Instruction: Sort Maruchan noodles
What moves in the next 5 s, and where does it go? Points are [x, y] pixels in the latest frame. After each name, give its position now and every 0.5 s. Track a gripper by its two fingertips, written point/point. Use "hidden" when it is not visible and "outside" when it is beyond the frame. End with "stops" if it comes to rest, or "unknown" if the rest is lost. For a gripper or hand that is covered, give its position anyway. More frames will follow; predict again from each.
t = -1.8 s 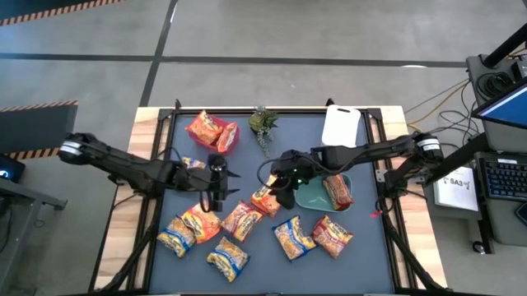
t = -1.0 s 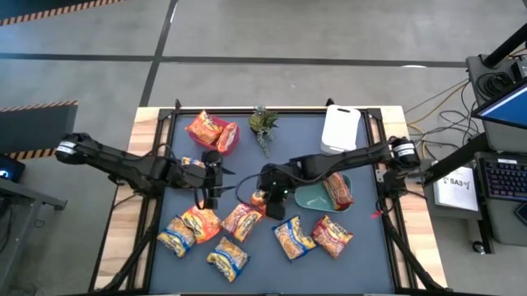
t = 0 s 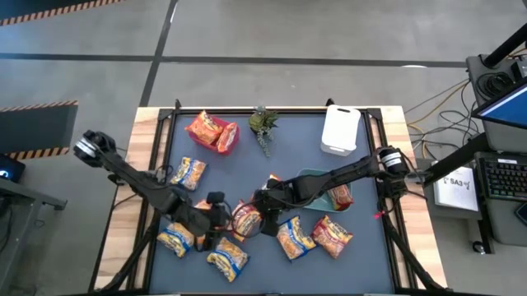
dark red noodle packet: [242, 220] [242, 220] [242, 223] [241, 224] [241, 224] [242, 221] [251, 210] [279, 199] [314, 192] [329, 191] [329, 193]
robot's left gripper: [235, 221]/[234, 230] [234, 229]/[234, 233] [232, 232]/[232, 234] [231, 233]/[231, 235] [231, 233]/[231, 235] [232, 232]/[231, 234] [230, 217]/[230, 219] [229, 182]/[229, 184] [231, 171]/[231, 173] stops
robot's right gripper: [260, 216]/[261, 210] [251, 217]/[257, 206] [245, 213]/[252, 201] [238, 225]/[243, 215] [239, 222]/[242, 217] [239, 221]/[240, 217] [250, 208]/[252, 203] [270, 195]/[272, 190] [307, 184]/[312, 181] [327, 184]/[333, 183] [326, 186]/[332, 185]

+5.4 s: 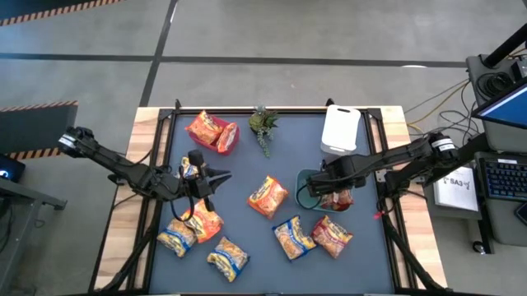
robot's left gripper: [230, 172]/[231, 174] [230, 172]/[231, 174] [230, 172]/[231, 174] [230, 172]/[231, 174] [231, 171]/[231, 173] [231, 171]/[231, 173] [242, 179]/[242, 181] [248, 187]/[249, 190] [250, 186]/[251, 188] [252, 188]/[252, 190] [246, 191]/[246, 193]
robot's right gripper: [327, 188]/[336, 186] [328, 188]/[338, 185] [318, 178]/[328, 173] [319, 168]/[327, 162] [287, 175]/[290, 166] [296, 170]/[298, 161] [300, 175]/[301, 166] [300, 174]/[301, 165] [299, 171]/[300, 162] [294, 168]/[296, 162] [291, 172]/[292, 168]

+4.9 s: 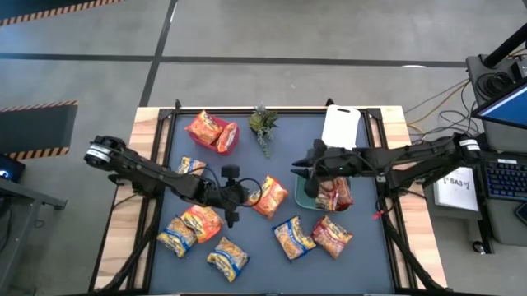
robot's left gripper: [248, 190]/[248, 192] [244, 195]/[244, 197] [243, 193]/[243, 200] [257, 198]/[257, 207] [263, 210]/[263, 214] [260, 209]/[259, 213] [255, 208]/[255, 212] stops
robot's right gripper: [291, 171]/[292, 166] [287, 175]/[287, 173] [280, 181]/[282, 173] [277, 189]/[281, 176] [274, 190]/[278, 178] [270, 186]/[274, 176] [269, 191]/[273, 182] [266, 195]/[269, 186] [263, 196]/[266, 188] stops

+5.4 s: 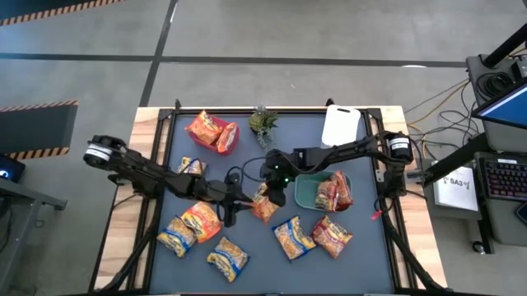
orange noodle packet: [265, 202] [262, 207] [261, 210] [260, 211] [260, 210] [258, 203] [242, 168] [219, 127] [213, 116] [217, 118] [217, 120]
robot's left gripper: [253, 203]/[253, 207] [252, 190]/[253, 201] [257, 197]/[258, 211] [260, 201]/[261, 212] [260, 203]/[260, 209] [256, 198]/[256, 203] [241, 170]/[242, 176] [211, 124]/[215, 128] [206, 115]/[211, 118] [210, 119]/[215, 121] [211, 120]/[216, 123]
robot's right gripper: [262, 195]/[263, 192] [261, 199]/[261, 196] [259, 204]/[259, 200] [259, 205]/[258, 201] [261, 206]/[259, 195] [273, 198]/[271, 184] [279, 192]/[277, 177] stops

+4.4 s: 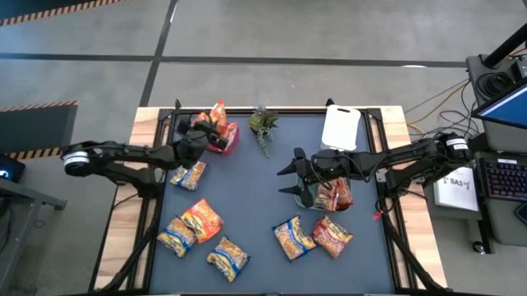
robot's left gripper: [210, 118]/[216, 121] [211, 120]/[216, 123] [209, 120]/[218, 124] [204, 112]/[215, 117] [206, 112]/[217, 116] [222, 127]/[230, 136] [226, 146]/[232, 157] [229, 147]/[235, 159] stops
robot's right gripper: [279, 190]/[277, 176] [279, 190]/[277, 176] [279, 190]/[277, 176] [279, 190]/[277, 176] [279, 190]/[277, 176] [277, 186]/[278, 173] [277, 181]/[279, 169] [283, 180]/[289, 173] [277, 198]/[283, 194] [300, 219]/[310, 214] [331, 226]/[342, 220]

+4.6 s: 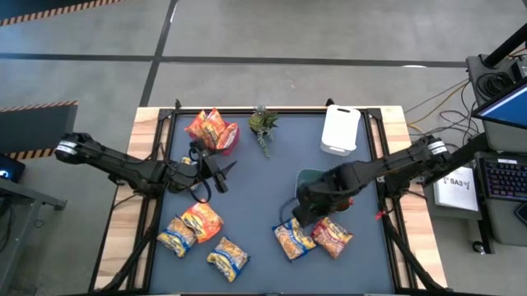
blue noodle packet: [294, 238] [294, 238] [294, 238] [294, 238] [294, 238] [294, 238] [294, 238] [294, 238] [288, 232] [283, 227] [280, 223]
robot's left gripper: [231, 149]/[236, 160] [231, 149]/[236, 160] [231, 149]/[236, 160] [231, 149]/[236, 160] [236, 156]/[240, 169] [245, 184]/[243, 198] [255, 215]/[249, 228] [259, 219]/[253, 231] [254, 217]/[249, 230] stops
robot's right gripper: [309, 223]/[319, 217] [331, 227]/[343, 220] [331, 229]/[342, 222] [296, 237]/[303, 230] [289, 242]/[296, 234] [313, 269]/[320, 261] [314, 272]/[321, 265] [303, 260]/[312, 253] [298, 261]/[304, 251] [290, 250]/[293, 245] [280, 238]/[282, 235]

